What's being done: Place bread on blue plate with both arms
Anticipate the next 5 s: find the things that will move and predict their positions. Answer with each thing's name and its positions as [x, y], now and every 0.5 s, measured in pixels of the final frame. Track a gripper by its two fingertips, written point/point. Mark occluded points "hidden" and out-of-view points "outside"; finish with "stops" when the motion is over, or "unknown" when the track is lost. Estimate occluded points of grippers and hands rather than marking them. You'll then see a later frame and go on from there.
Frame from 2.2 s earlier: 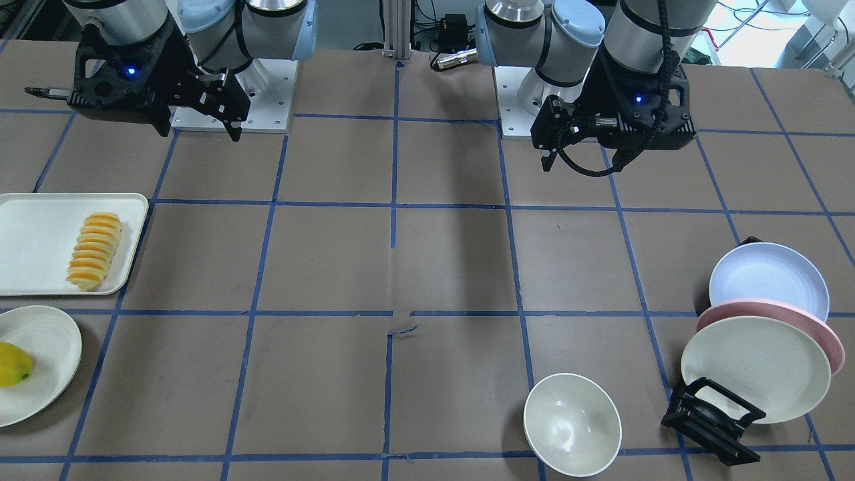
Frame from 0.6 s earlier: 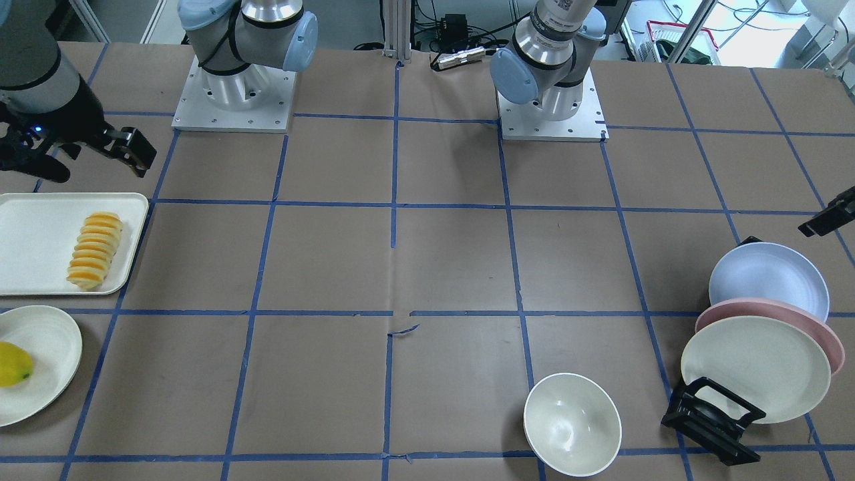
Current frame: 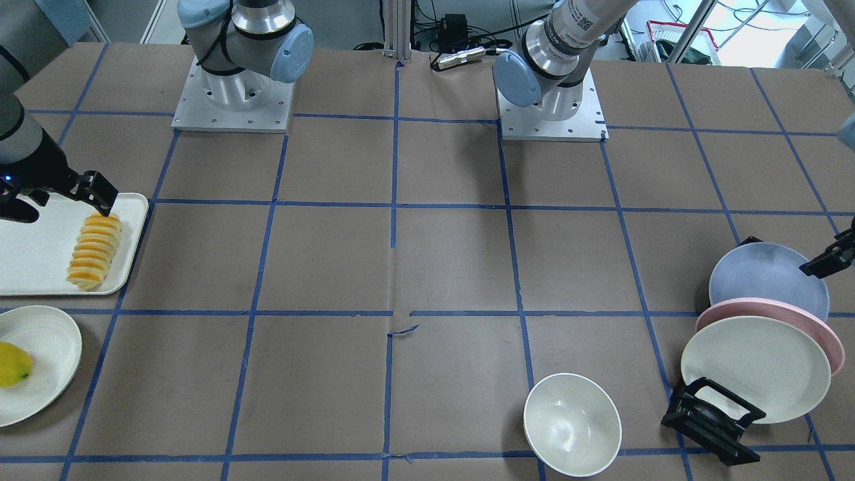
ridged yellow bread loaf: [95, 250] [95, 250] [94, 249] [89, 244] [84, 239] [79, 234] [84, 230] [130, 229] [178, 235] [227, 248] [276, 261]
blue plate: [768, 286] [768, 286] [768, 286] [771, 282] [774, 278] [783, 263] [777, 229] [646, 224] [544, 233] [467, 255] [394, 275]
robot's left gripper: [838, 241]/[806, 269] [824, 249]/[793, 275] [808, 251]/[789, 266] [802, 255]/[794, 261] [805, 260]/[805, 260] [830, 245]/[830, 245] outside [725, 182]/[725, 182] [567, 255]/[567, 255] [473, 270]/[473, 270] [445, 272]/[445, 272]
robot's right gripper: [107, 209]/[49, 199] [101, 237]/[49, 229] [109, 252]/[62, 247] [117, 257]/[74, 253] [103, 251]/[91, 250] [83, 239]/[74, 239] [87, 234]/[81, 234] [138, 235]/[132, 235] [182, 233]/[175, 234] [231, 240]/[224, 240] [281, 266]/[275, 267]

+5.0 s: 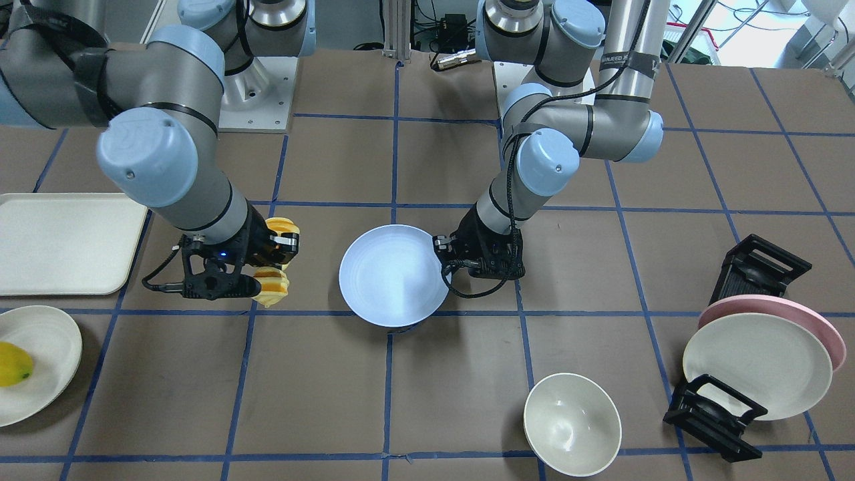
ridged yellow bread loaf: [274, 261] [315, 265] [356, 269] [390, 273] [399, 276] [408, 279] stops
robot's left gripper: [445, 272]/[445, 272] [463, 286]/[436, 284] [540, 271]/[486, 266] [615, 206]/[551, 199] [630, 181]/[563, 174] [627, 178]/[560, 171] [634, 180]/[566, 175] stops
robot's right gripper: [279, 266]/[273, 266] [334, 281]/[327, 281] [370, 286]/[364, 285] [393, 278]/[387, 278] [400, 273]/[394, 273] [415, 281]/[385, 279] [419, 279]/[372, 276] [382, 266]/[333, 259] [276, 252]/[221, 243] [229, 209]/[169, 198] [227, 173]/[165, 161]

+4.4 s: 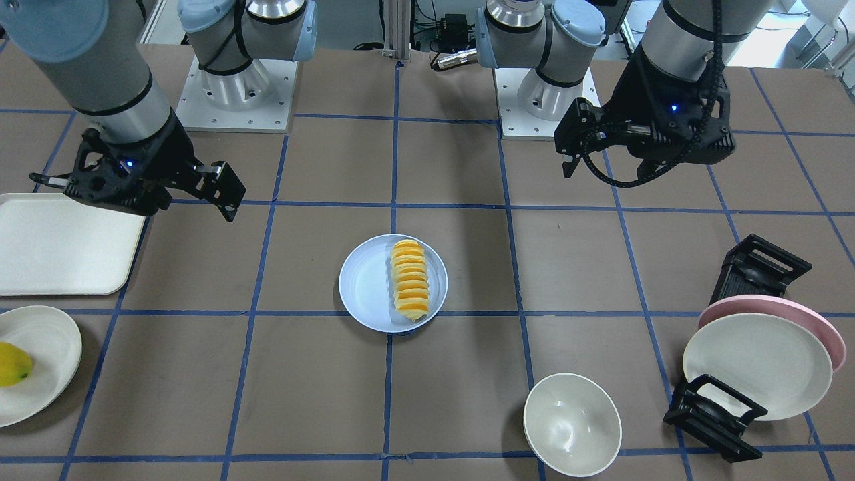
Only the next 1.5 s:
robot's right gripper: [232, 216]/[172, 205] [226, 176]/[165, 164] [233, 161]/[170, 151] [234, 161]/[171, 151]

